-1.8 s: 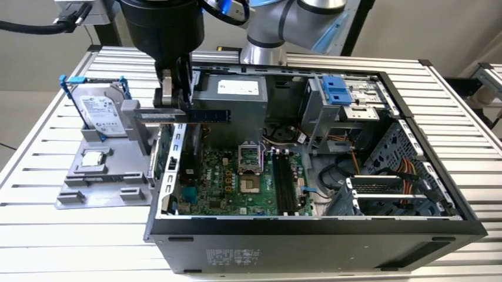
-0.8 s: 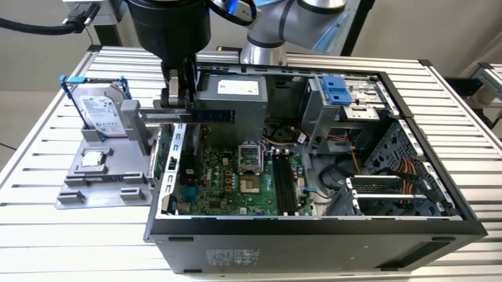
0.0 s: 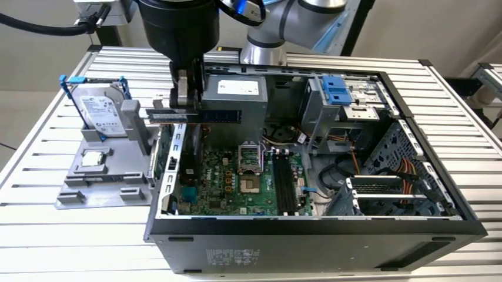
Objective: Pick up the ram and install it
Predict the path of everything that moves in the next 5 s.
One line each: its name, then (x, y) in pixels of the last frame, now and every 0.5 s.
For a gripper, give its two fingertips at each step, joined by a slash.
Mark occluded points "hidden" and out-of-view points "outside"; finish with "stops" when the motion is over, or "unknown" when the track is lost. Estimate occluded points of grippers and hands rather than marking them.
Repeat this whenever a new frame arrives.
RAM stick: (194, 117) (197, 117) (200, 117) (204, 117) (207, 117) (210, 117) (214, 117) (217, 117) (219, 117) (222, 117) (224, 117)
gripper: (197, 118)/(197, 118) (200, 118)/(200, 118) (203, 118)/(203, 118) (207, 118)/(207, 118) (210, 118)/(210, 118) (213, 118)/(213, 118) (217, 118)/(217, 118) (220, 118)/(220, 118) (222, 118)/(222, 118) (225, 119)/(225, 119) (227, 119)/(227, 119)

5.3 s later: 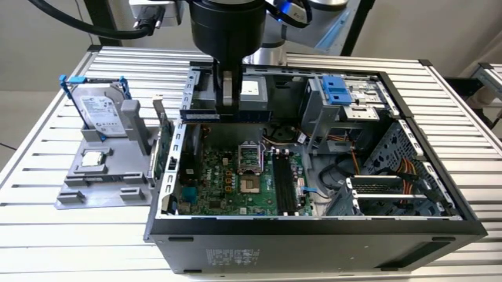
RAM stick: (226, 117) (229, 117) (231, 117) (233, 117) (236, 117) (238, 117) (240, 117) (242, 117) (244, 117) (246, 117) (249, 117)
gripper: (229, 119)/(229, 119) (231, 119)/(231, 119) (234, 119)/(234, 119) (236, 119)/(236, 119) (238, 119)/(238, 119) (240, 119)/(240, 119) (242, 119)/(242, 119) (245, 119)/(245, 119) (247, 119)/(247, 119) (249, 119)/(249, 119) (251, 119)/(251, 119)

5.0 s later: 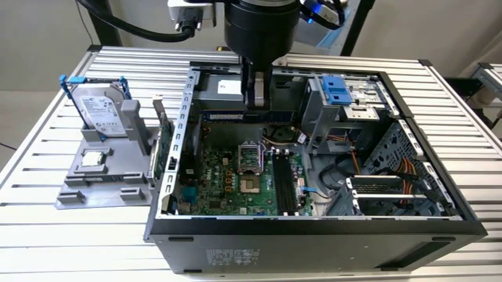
RAM stick: (249, 117) (252, 117) (254, 117) (257, 117) (259, 117) (262, 117) (264, 118) (267, 118) (269, 118) (272, 118) (275, 118)
gripper: (251, 119)/(251, 119) (254, 119)/(254, 119) (256, 119)/(256, 119) (258, 119)/(258, 119) (261, 119)/(261, 119) (263, 119)/(263, 119) (266, 119)/(266, 119) (268, 119)/(268, 119) (271, 119)/(271, 119) (273, 119)/(273, 119) (276, 119)/(276, 119)

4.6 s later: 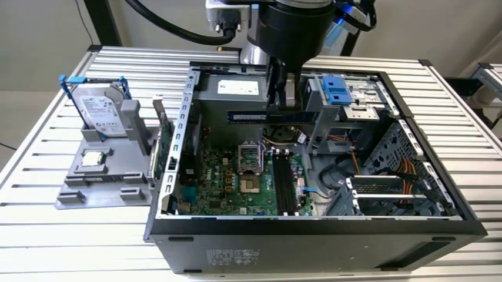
RAM stick: (272, 118) (275, 118) (279, 118) (282, 118) (285, 118) (288, 118) (291, 118) (293, 118) (296, 118) (299, 118) (301, 118)
gripper: (273, 119)/(273, 119) (276, 119)/(276, 119) (280, 119)/(280, 119) (283, 119)/(283, 119) (285, 120)/(285, 120) (289, 120)/(289, 120) (292, 120)/(292, 120) (294, 120)/(294, 120) (297, 120)/(297, 120) (299, 120)/(299, 120) (301, 120)/(301, 120)

